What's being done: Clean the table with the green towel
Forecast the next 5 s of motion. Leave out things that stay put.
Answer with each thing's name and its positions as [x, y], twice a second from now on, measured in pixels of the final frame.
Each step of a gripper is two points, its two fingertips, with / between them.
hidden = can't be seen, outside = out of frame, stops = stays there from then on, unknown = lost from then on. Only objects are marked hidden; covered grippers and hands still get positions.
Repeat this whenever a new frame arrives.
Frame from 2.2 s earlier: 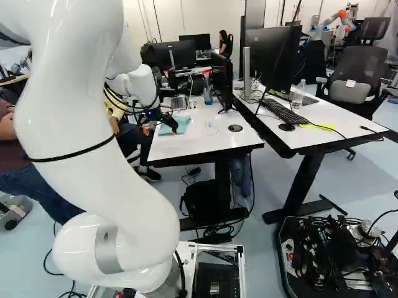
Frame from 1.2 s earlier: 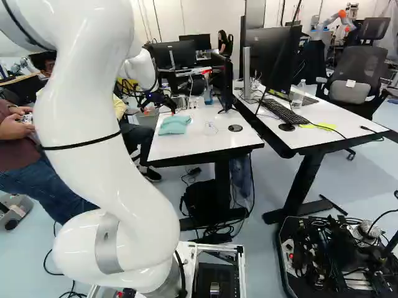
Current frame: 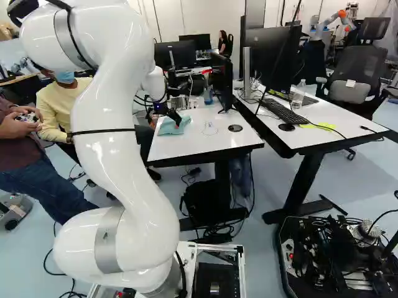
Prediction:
robot's right gripper: [157, 128]/[178, 130] [157, 128]/[178, 130] [157, 127]/[178, 129] [155, 122]/[177, 124] [155, 111]/[177, 114] [161, 101]/[182, 105] [171, 94]/[192, 99] [170, 90]/[191, 94] [166, 90]/[187, 88] [168, 96]/[188, 92] [176, 109]/[195, 106]

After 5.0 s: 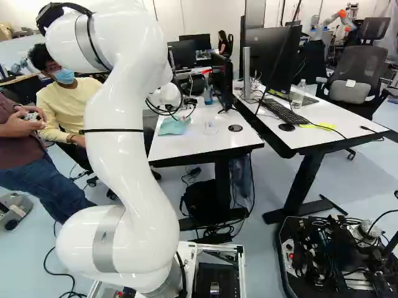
robot's right gripper: [176, 109]/[195, 106] [173, 111]/[193, 108] [165, 108]/[185, 102] [160, 106]/[180, 98] [158, 105]/[178, 97] [162, 108]/[181, 101] [165, 111]/[184, 105] [171, 115]/[189, 109] [172, 113]/[190, 107] [171, 108]/[189, 102] [171, 108]/[189, 102]

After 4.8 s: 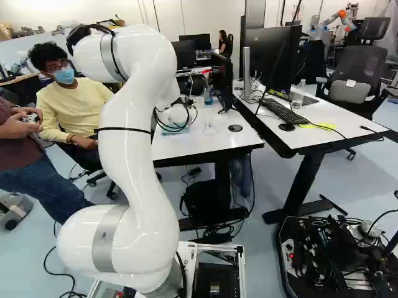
robot's right gripper: [171, 108]/[189, 102] [171, 111]/[189, 105] [170, 113]/[188, 107] [171, 116]/[189, 110] [171, 114]/[188, 109] [170, 110]/[188, 104] [171, 112]/[189, 106] [169, 119]/[188, 112] [165, 127]/[186, 122] [161, 134]/[183, 129] [161, 134]/[183, 128]

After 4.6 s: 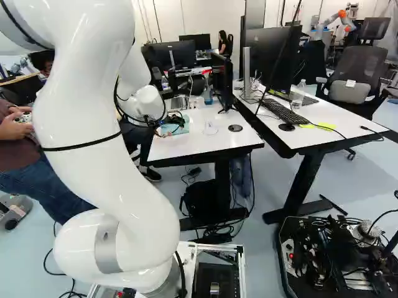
robot's right gripper: [161, 134]/[183, 129] [161, 133]/[183, 128] [161, 122]/[183, 117] [163, 103]/[184, 99] [170, 89]/[191, 86] [186, 91]/[207, 94] [190, 94]/[210, 98] [184, 98]/[204, 102] [177, 106]/[197, 109] [173, 120]/[193, 119] [173, 121]/[192, 116]

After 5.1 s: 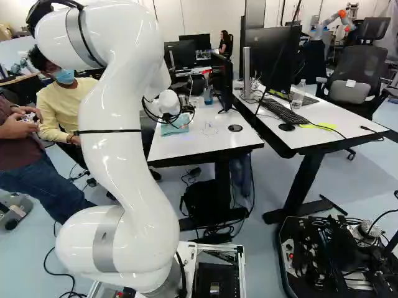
robot's right gripper: [173, 120]/[191, 114] [172, 116]/[189, 107] [160, 112]/[176, 99] [151, 114]/[163, 96] [154, 117]/[161, 97] [164, 127]/[174, 107] [163, 125]/[176, 108] [159, 115]/[177, 101] [173, 119]/[193, 109] [184, 128]/[207, 124] [190, 131]/[212, 130]

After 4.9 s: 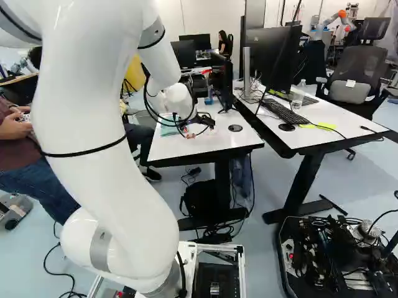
robot's right gripper: [190, 131]/[212, 130] [189, 131]/[212, 130] [184, 134]/[209, 137] [179, 139]/[203, 149] [174, 140]/[193, 155] [179, 131]/[196, 148] [183, 122]/[199, 139] [189, 115]/[204, 131] [192, 111]/[206, 127] [190, 113]/[204, 127] [186, 113]/[200, 125]

